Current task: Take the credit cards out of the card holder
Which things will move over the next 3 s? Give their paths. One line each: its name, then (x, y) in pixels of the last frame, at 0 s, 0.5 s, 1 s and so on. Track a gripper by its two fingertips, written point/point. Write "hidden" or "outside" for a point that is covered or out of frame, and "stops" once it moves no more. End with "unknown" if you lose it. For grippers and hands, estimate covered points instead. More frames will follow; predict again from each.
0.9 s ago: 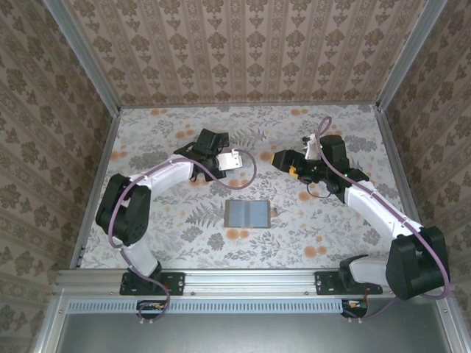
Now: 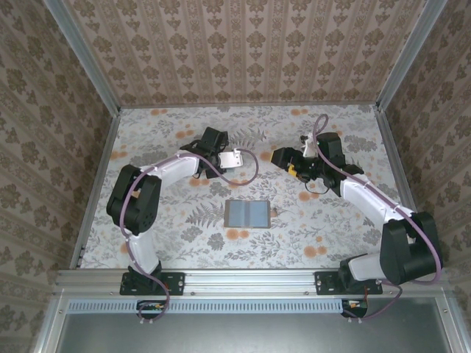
robot's left gripper: (220, 162)/(221, 168) (215, 157)/(217, 162) (215, 148)/(219, 159) (192, 140)/(215, 156) (137, 183)/(165, 178) (122, 189)/(148, 181) (136, 169)/(161, 166)
robot's right gripper: (271, 159)/(285, 169) (270, 157)/(284, 168) (270, 157)/(284, 167) (276, 165)/(293, 174) (313, 167)/(339, 174) (320, 168)/(347, 170) (319, 163)/(345, 165)

